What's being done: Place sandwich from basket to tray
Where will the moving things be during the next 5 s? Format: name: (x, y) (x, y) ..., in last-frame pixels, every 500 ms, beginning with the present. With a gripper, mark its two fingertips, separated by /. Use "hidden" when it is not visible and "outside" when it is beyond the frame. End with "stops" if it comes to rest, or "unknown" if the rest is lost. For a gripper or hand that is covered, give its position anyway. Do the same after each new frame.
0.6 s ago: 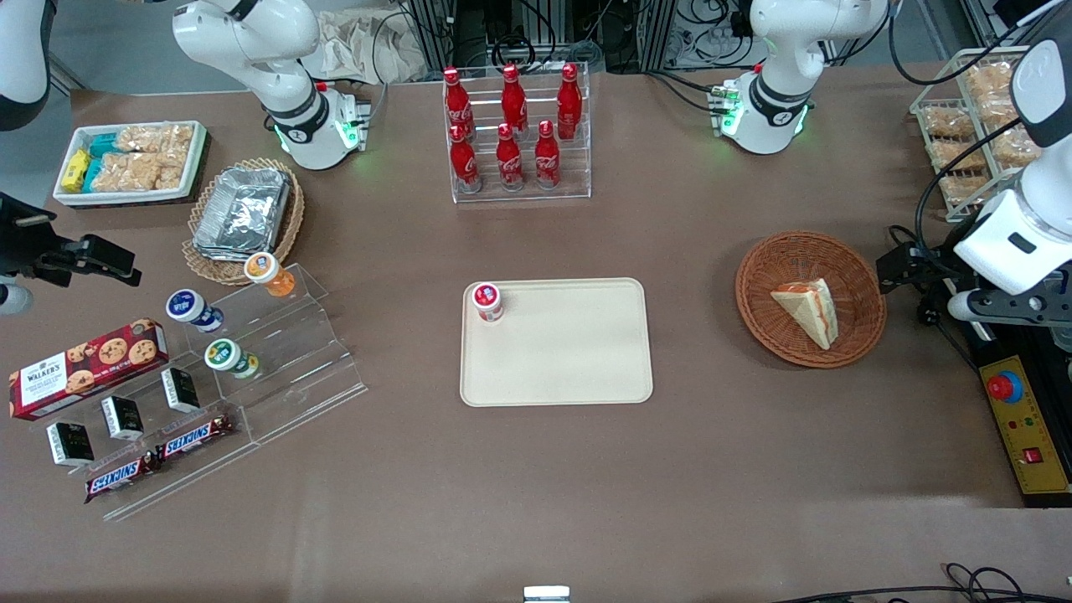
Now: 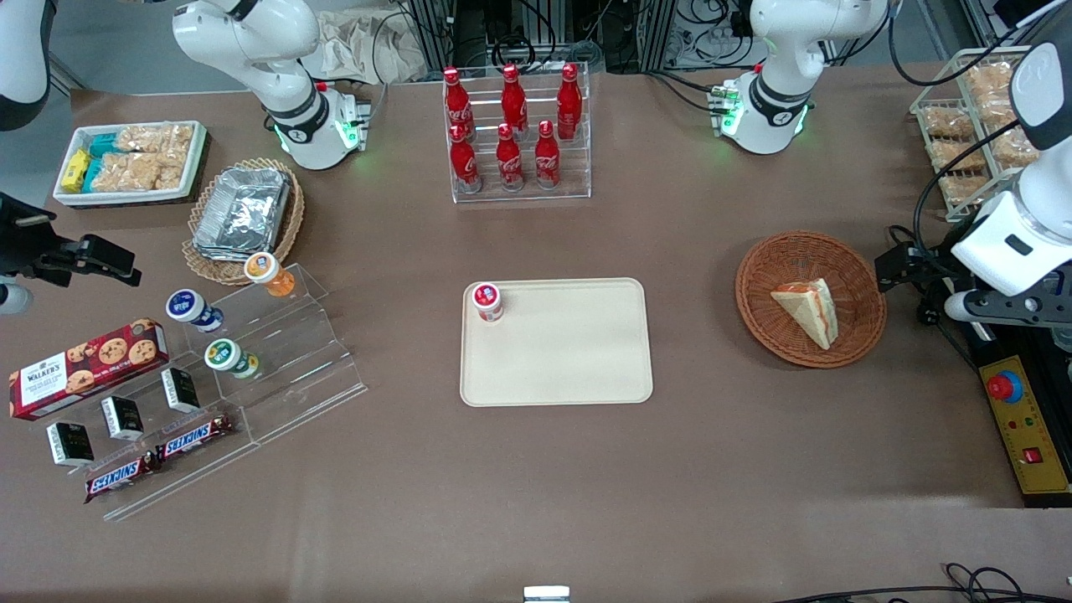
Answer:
triangular sandwich: (809, 310) (809, 310) (809, 310) (809, 310) (809, 310) (809, 310) (809, 310) (809, 310) (809, 310) (812, 310) (839, 299)
gripper: (882, 287)/(950, 291) (880, 286)/(949, 291) (886, 261)/(955, 266) (864, 243)/(929, 246) (835, 252)/(890, 246) (830, 266)/(875, 249) (811, 289)/(849, 266) (794, 302)/(826, 277) (788, 312)/(813, 287) (798, 307)/(809, 294) (824, 293)/(839, 279)

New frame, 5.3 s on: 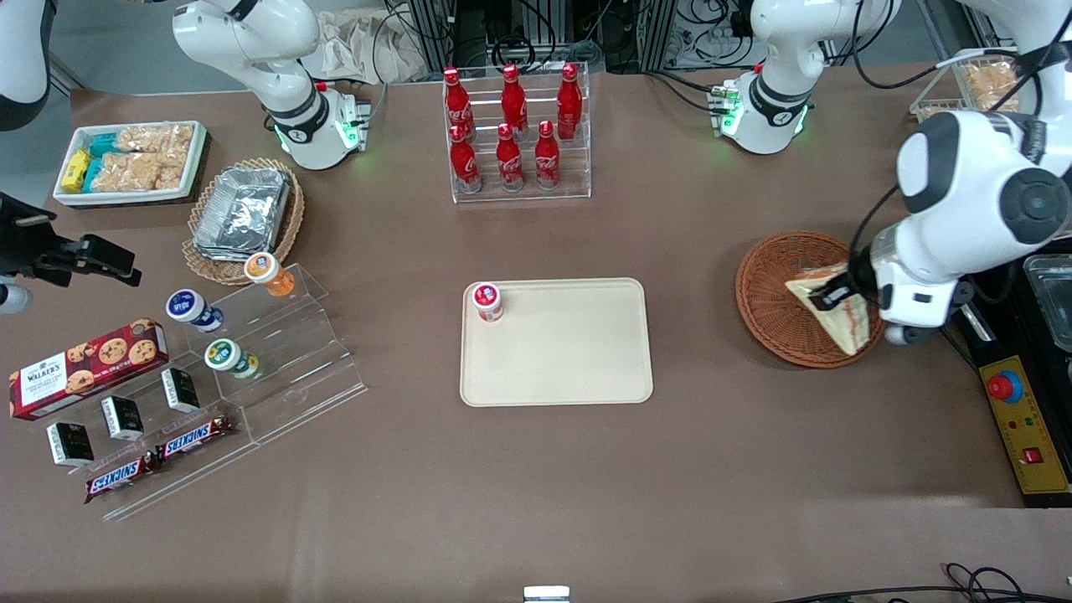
triangular sandwich: (833, 307) (744, 321) (669, 340) (651, 342) (633, 345) stops
gripper: (817, 299)/(834, 285) (723, 309)/(743, 299) (650, 324)/(671, 317) (624, 325)/(642, 321) (623, 326)/(642, 324) (619, 329)/(642, 326) (609, 333)/(654, 328) (630, 315)/(683, 307) (722, 323)/(782, 317) (828, 306)/(894, 306) (919, 288)/(985, 289)

